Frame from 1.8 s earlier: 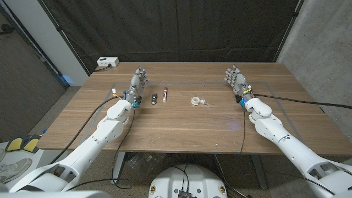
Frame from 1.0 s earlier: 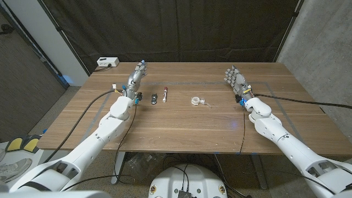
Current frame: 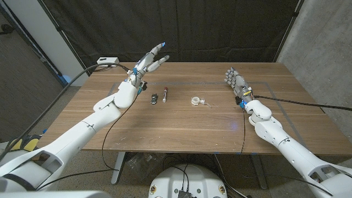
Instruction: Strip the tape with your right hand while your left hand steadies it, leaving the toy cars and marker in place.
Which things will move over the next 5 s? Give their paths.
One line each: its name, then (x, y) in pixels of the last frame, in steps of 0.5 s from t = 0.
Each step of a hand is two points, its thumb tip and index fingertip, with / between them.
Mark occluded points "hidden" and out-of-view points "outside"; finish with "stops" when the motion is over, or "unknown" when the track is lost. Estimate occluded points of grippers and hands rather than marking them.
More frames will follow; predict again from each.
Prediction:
left robot hand: (168, 57)/(164, 43) (178, 64)/(178, 51) (184, 72)/(186, 63) (186, 81)/(190, 74) (186, 88)/(192, 80) (186, 91)/(194, 84) (189, 93)/(195, 87) (190, 96)/(195, 90) (191, 100)/(195, 93) (190, 102)/(194, 96) (190, 102)/(195, 98)

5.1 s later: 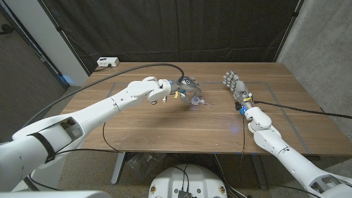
clear tape dispenser with white roll: (197, 101) (197, 102) (195, 101) (195, 100) (195, 95) (196, 90) (196, 85) (196, 79) (195, 74) (195, 72) (197, 71)
left robot hand: (190, 102)/(195, 99) (190, 104)/(195, 100) (191, 104)/(194, 100) (191, 103)/(193, 100) (192, 99)/(193, 96) (194, 94)/(194, 91) (196, 89)/(195, 86) (195, 83)/(195, 81) (193, 79)/(193, 76) (194, 77)/(193, 73) (196, 76)/(195, 73)
right robot hand: (232, 71)/(227, 73) (233, 71)/(228, 73) (234, 71)/(228, 73) (234, 71)/(228, 74) (233, 71)/(228, 74) (231, 71)/(227, 74) (229, 71)/(226, 74) (227, 74)/(225, 76) (228, 76)/(225, 77) (227, 78)/(224, 78) (225, 79)/(223, 77)

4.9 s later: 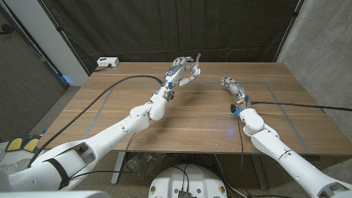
clear tape dispenser with white roll: (196, 71) (198, 71) (200, 76) (203, 80) (206, 83) (206, 85) (207, 86) (208, 87) stops
left robot hand: (196, 76)/(195, 73) (197, 76)/(196, 73) (199, 80)/(198, 77) (201, 84)/(201, 80) (203, 87)/(203, 82) (203, 88)/(204, 84) (204, 89)/(204, 85) (205, 90)/(205, 86) stops
right robot hand: (225, 79)/(223, 78) (223, 79)/(222, 75) (221, 78)/(220, 74) (219, 78)/(218, 72) (217, 77)/(216, 72) (216, 76)/(215, 72) (215, 75)/(213, 72) (214, 76)/(212, 73) (214, 75)/(213, 72) (213, 75)/(212, 73) (212, 75)/(211, 74)

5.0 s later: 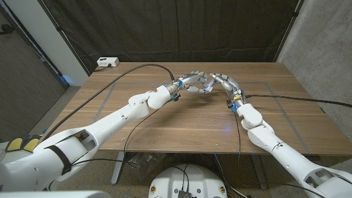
right robot hand: (212, 75)/(211, 74) (212, 76)/(210, 75) (212, 76)/(210, 75) (212, 75)/(211, 74) (215, 73)/(211, 74) (216, 73)/(212, 73) (216, 74)/(214, 72) stops

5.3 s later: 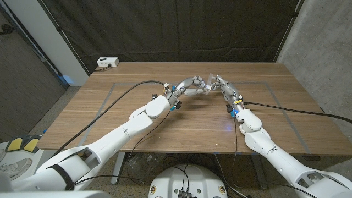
right robot hand: (218, 75)/(213, 78) (218, 75)/(213, 78) (218, 74)/(212, 78) (216, 74)/(209, 78) (212, 77)/(209, 78) stops

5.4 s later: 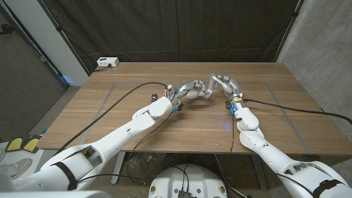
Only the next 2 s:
clear tape dispenser with white roll: (208, 93) (208, 93) (208, 93) (205, 105) (201, 117)
right robot hand: (213, 77)/(212, 75) (213, 75)/(212, 74) (213, 74)/(213, 72) (214, 72)/(213, 69) (215, 69)/(214, 66)

